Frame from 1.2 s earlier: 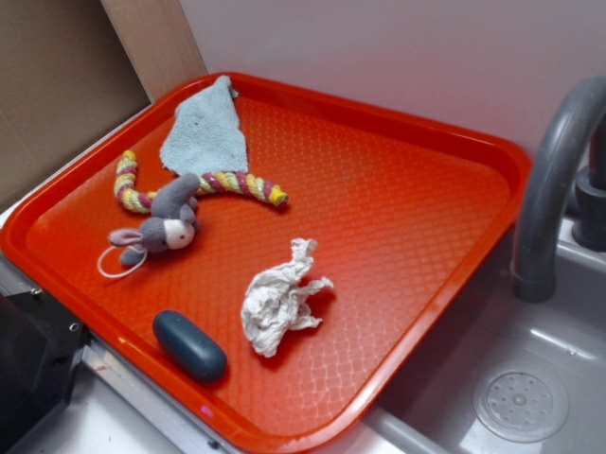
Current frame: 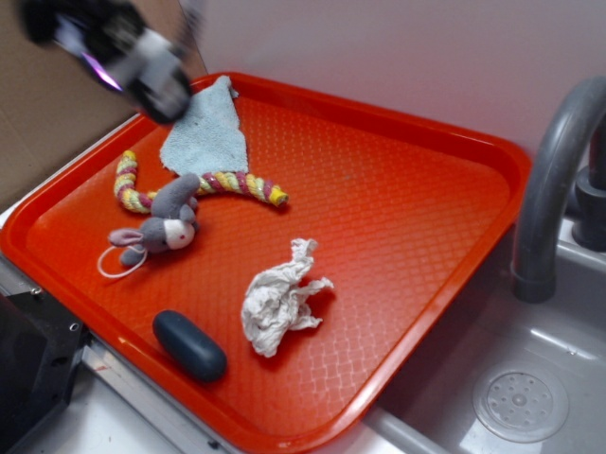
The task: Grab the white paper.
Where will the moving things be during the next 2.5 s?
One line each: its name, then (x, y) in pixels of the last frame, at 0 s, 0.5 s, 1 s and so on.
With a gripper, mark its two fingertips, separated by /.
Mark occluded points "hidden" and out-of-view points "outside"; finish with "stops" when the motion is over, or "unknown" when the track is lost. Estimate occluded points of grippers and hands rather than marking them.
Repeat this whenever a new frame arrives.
crumpled white paper: (279, 299) (279, 299) (277, 301) (273, 301) (262, 289) (259, 251)
robot's right gripper: (141, 80)/(182, 99) (257, 192)/(296, 234) (271, 236)/(304, 289) (270, 258)/(295, 313) (271, 257)/(287, 290) (271, 190)/(283, 208)

